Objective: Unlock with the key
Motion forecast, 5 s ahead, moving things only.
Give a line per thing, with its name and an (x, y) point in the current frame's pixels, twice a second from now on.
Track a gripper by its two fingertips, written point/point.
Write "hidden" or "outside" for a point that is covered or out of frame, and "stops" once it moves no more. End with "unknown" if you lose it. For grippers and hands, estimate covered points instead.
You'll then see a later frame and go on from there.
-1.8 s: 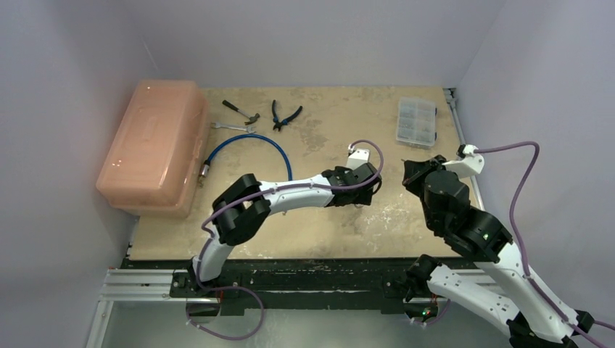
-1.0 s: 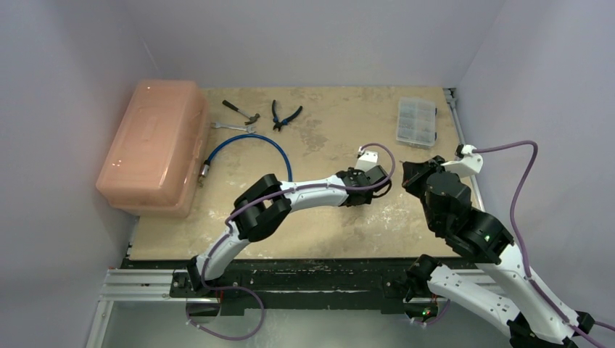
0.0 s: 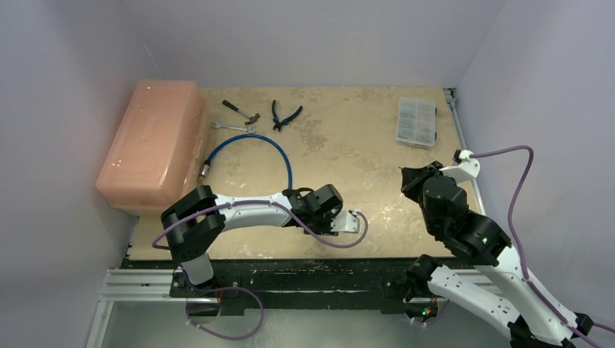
small brass padlock: hidden hidden (313, 232) hidden hidden hidden hidden hidden (320, 197) (321, 196) (318, 191)
small metal key: (402, 168) (397, 171) (394, 173) (391, 176) (389, 177) (388, 178) (387, 178) (386, 178) (378, 177) (365, 175) (347, 178)
robot's left gripper: (319, 218)/(318, 228) (320, 219)/(314, 238) (312, 204)/(306, 228) (309, 221)/(304, 241) (313, 222)/(308, 240) (314, 223)/(310, 237) (314, 224)/(312, 233) (319, 206)/(319, 216) (321, 189)/(323, 200) (323, 190)/(324, 201) (318, 184)/(320, 194)
robot's right gripper: (405, 169)/(405, 169) (401, 172)/(401, 172) (397, 173)/(397, 173) (395, 176)/(395, 176) (393, 177)/(393, 177) (391, 178)/(391, 178) (391, 178)/(391, 178) (390, 178)/(390, 178) (385, 179)/(385, 179) (370, 174)/(370, 174) (349, 176)/(349, 176)

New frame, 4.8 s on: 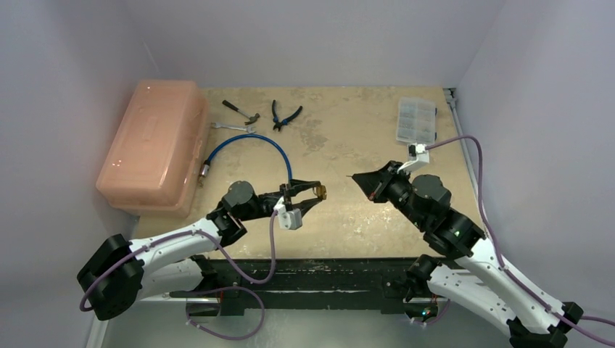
small metal key: (351, 176) (342, 182) (333, 187) (328, 189) (326, 189) (325, 188) (324, 188) stops
robot's right gripper: (355, 175)/(355, 175) (344, 180)/(344, 180) (334, 189)/(334, 189) (331, 188)/(331, 188) (332, 187)/(332, 187) (330, 187)/(330, 187) (329, 187)/(329, 187) (328, 187)/(328, 187) (328, 186)/(328, 186) stops

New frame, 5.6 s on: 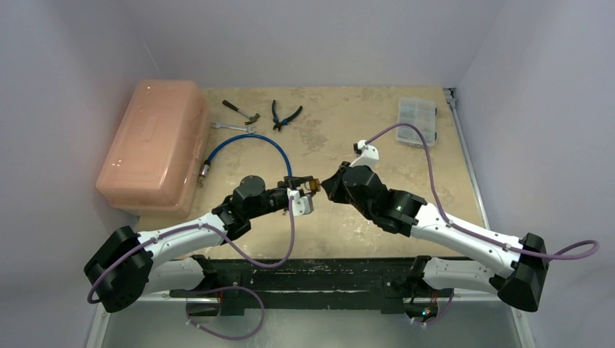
small brass padlock: (312, 186) (311, 187) (311, 189) (311, 190) (312, 190) (311, 191) (309, 191) (308, 191) (307, 194) stops
small metal key: (321, 185) (320, 186) (320, 187) (320, 189) (320, 190) (319, 190) (317, 190) (316, 190) (315, 193) (314, 195) hidden
robot's left gripper: (313, 181)/(315, 191) (312, 183)/(314, 193) (312, 184)/(315, 194) (312, 185)/(314, 195) (313, 186)/(315, 196) (313, 187)/(315, 197) (310, 187)/(312, 197) (310, 188)/(312, 198) (307, 192)/(309, 203) stops
robot's right gripper: (324, 183)/(324, 183) (322, 185)/(322, 185) (322, 186)/(322, 186) (321, 188)/(321, 188) (323, 189)/(323, 189) (321, 190)/(321, 190) (319, 191)/(319, 191) (317, 190)/(317, 190) (313, 196)/(313, 196) (315, 195)/(315, 195) (304, 197)/(317, 196)

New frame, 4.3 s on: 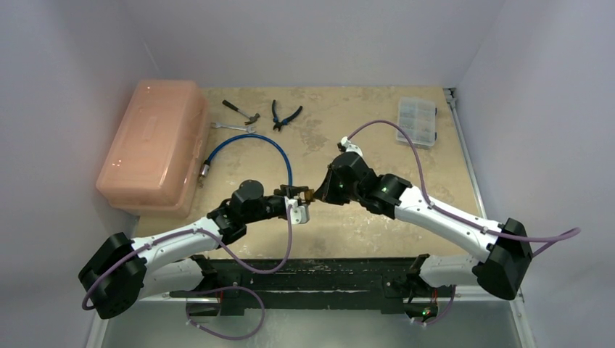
small metal key: (314, 195) hidden hidden hidden (326, 201) (325, 200) (325, 199) (325, 199) (324, 199) (321, 201) (318, 201)
robot's right gripper: (315, 195)/(315, 195) (310, 196)/(316, 196) (307, 196)/(319, 195) (310, 195)/(330, 192) (318, 191)/(326, 190) (322, 192)/(329, 191) (324, 195)/(329, 194) (325, 197)/(326, 196) (324, 197)/(324, 197) (319, 197)/(319, 197) (318, 199)/(318, 199)

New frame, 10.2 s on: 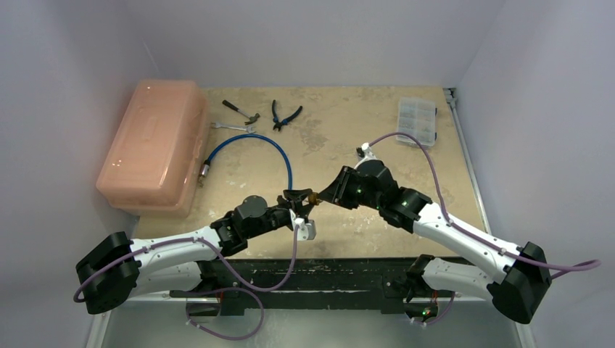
small brass padlock: (311, 199) (311, 199) (308, 197) (311, 197) (315, 198) (318, 200) (318, 200) (319, 199) (322, 197) (326, 194) (324, 198)
robot's left gripper: (311, 193)/(313, 203) (310, 193)/(312, 202) (307, 190)/(309, 199) (308, 189)/(310, 198) (316, 191)/(317, 201) (320, 194)/(321, 204) (321, 195)/(322, 205) (321, 194)/(322, 205) (318, 184)/(322, 205) stops
robot's right gripper: (320, 195)/(324, 196) (319, 196)/(319, 196) (316, 197)/(316, 197) (315, 192)/(321, 202) (320, 187)/(336, 191) (321, 197)/(337, 195) (317, 200)/(329, 197) (318, 202)/(323, 200) (322, 200)/(324, 199) (328, 196)/(331, 196) (326, 202)/(328, 202)

